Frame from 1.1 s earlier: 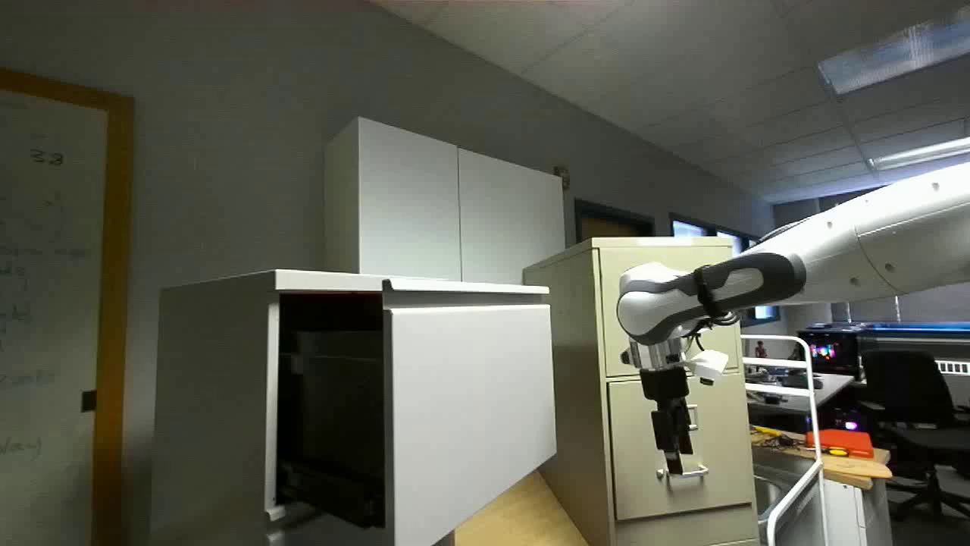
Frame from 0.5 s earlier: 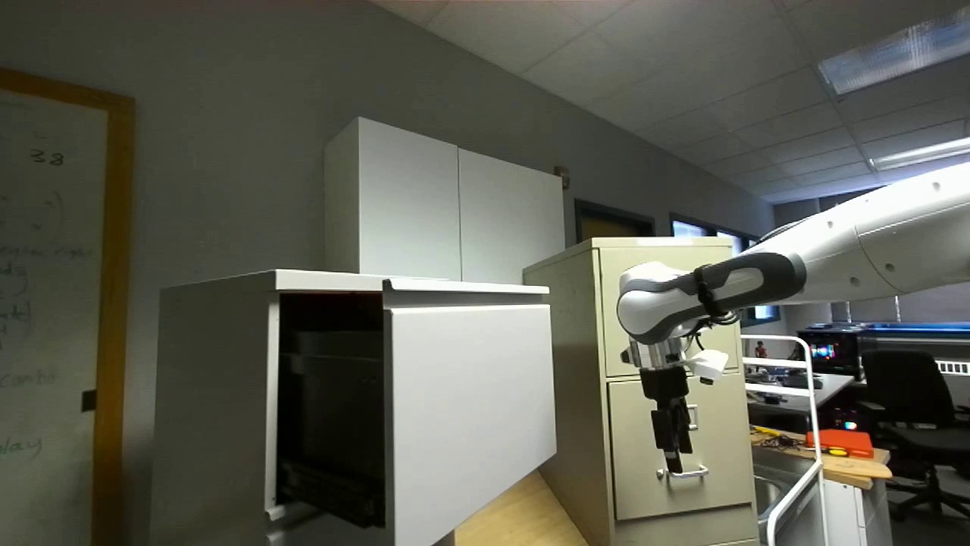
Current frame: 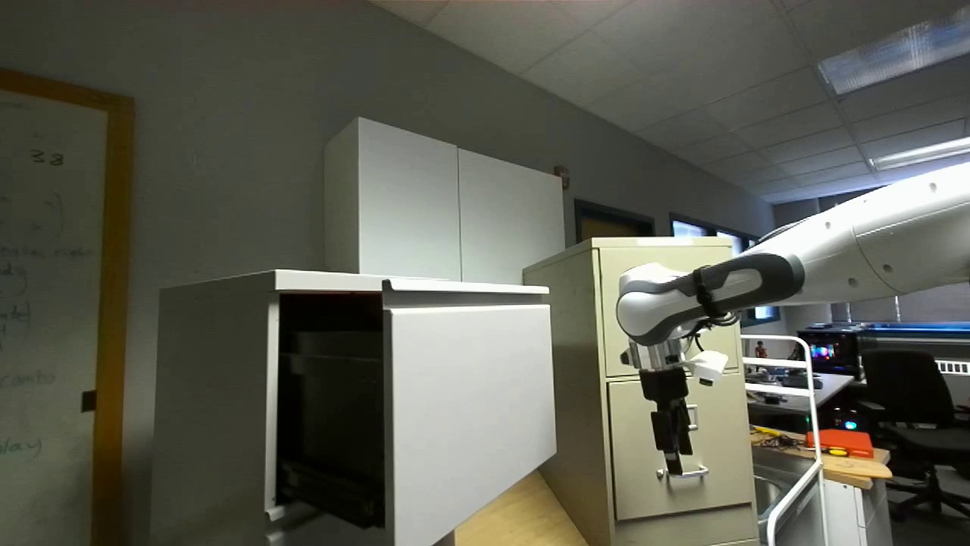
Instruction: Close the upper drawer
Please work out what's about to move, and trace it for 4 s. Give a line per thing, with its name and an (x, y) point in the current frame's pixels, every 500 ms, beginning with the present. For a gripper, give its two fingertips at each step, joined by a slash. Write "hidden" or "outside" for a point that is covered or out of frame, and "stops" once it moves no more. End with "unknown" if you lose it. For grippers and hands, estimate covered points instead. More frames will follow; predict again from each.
light gray drawer: (424, 406) (424, 406) (424, 406) (424, 406) (417, 406) (403, 404) (388, 401) (372, 397) (362, 394)
gripper: (688, 456)/(679, 475) (671, 450)/(663, 470) (612, 421)/(607, 435) (567, 386)/(566, 387) (530, 357)/(530, 358) (488, 352)/(488, 352) (430, 355)/(429, 355) (380, 356)/(379, 356) (368, 356)/(367, 356)

